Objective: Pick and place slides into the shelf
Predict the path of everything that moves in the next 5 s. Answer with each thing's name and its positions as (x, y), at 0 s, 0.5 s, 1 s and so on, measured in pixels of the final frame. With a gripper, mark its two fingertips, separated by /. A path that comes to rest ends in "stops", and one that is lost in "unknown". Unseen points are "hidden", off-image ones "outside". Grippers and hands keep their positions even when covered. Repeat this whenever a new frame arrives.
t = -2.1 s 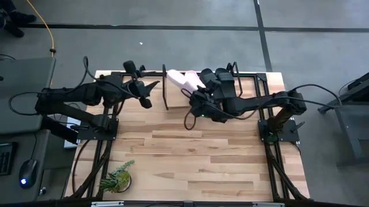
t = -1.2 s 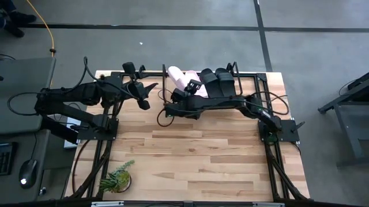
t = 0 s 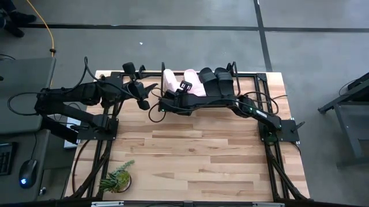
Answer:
robot's left gripper: (154, 75)/(157, 83) (154, 76)/(157, 83) (154, 77)/(156, 84) (154, 76)/(156, 84) (146, 73)/(149, 81) (135, 78)/(138, 86) (134, 85)/(136, 93) (125, 82)/(126, 91) (125, 85)/(127, 94) (114, 91)/(114, 99) (122, 96)/(121, 104)
robot's right gripper: (179, 89)/(179, 89) (176, 92)/(176, 91) (173, 95)/(174, 90) (174, 100)/(176, 92) (173, 100)/(174, 91) (180, 99)/(180, 89) (196, 106)/(196, 96) (207, 116)/(204, 105) (207, 113)/(205, 102) (236, 117)/(230, 104) (247, 122)/(241, 110)

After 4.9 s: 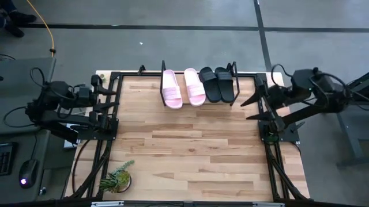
robot's left gripper: (120, 94)/(120, 102) (128, 102)/(128, 109) (126, 102)/(126, 109) (133, 104)/(133, 110) (140, 109)/(139, 115) (144, 113)/(143, 120) (145, 115)/(144, 121) (145, 115)/(144, 122) (145, 116)/(144, 122) stops
robot's right gripper: (245, 119)/(240, 107) (243, 126)/(238, 116) (245, 127)/(240, 116) (246, 133)/(240, 122) (247, 133)/(241, 123) (245, 135)/(239, 126) (244, 139)/(238, 130) (244, 138)/(238, 129) (247, 138)/(241, 129) (245, 137)/(239, 128) (235, 134)/(232, 125)

